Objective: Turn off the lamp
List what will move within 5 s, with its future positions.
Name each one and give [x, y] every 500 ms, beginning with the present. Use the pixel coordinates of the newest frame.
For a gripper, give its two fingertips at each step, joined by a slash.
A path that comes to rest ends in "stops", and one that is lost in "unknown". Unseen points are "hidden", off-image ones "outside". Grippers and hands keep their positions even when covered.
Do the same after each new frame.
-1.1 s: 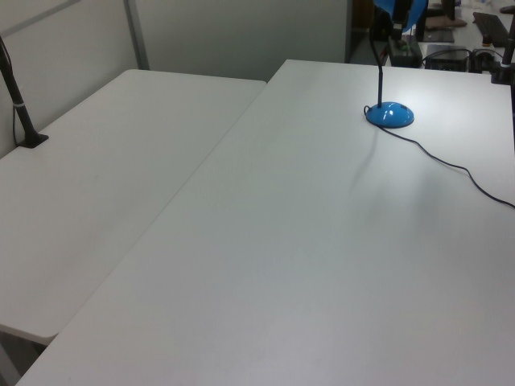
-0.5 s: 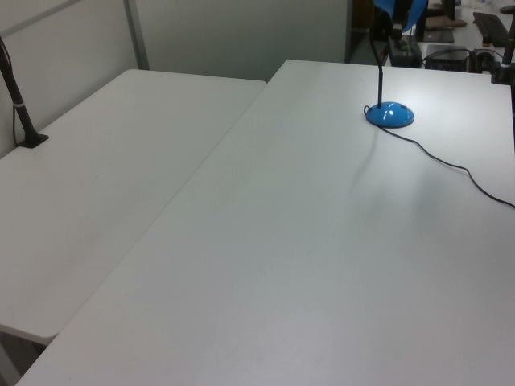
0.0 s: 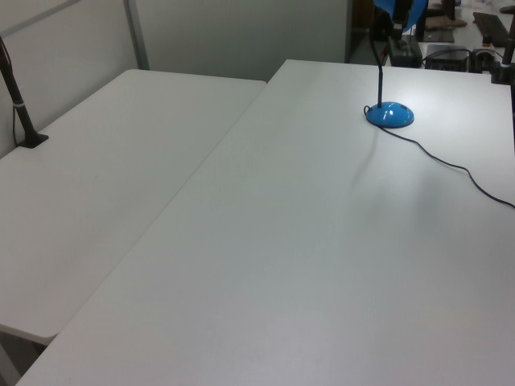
gripper: [402, 27]/[397, 39] [412, 26]/[419, 38] [432, 56]/[438, 66] [439, 90]/[439, 90] [419, 106]/[419, 106] [414, 103]/[414, 103] [410, 106]/[410, 106] stops

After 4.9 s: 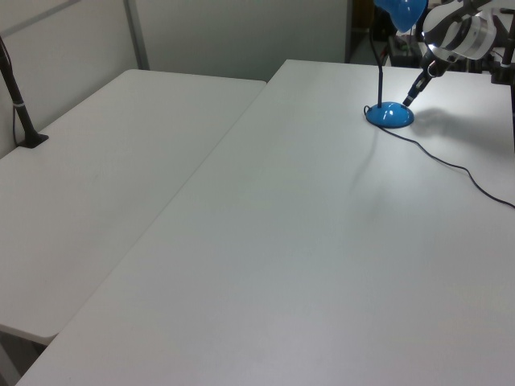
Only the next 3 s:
gripper: [406, 105]/[406, 105] [406, 107]/[406, 107] [411, 110]/[411, 110] [447, 96]/[447, 96] [465, 38]/[465, 38] [424, 20]/[420, 21] [408, 17]/[398, 28]

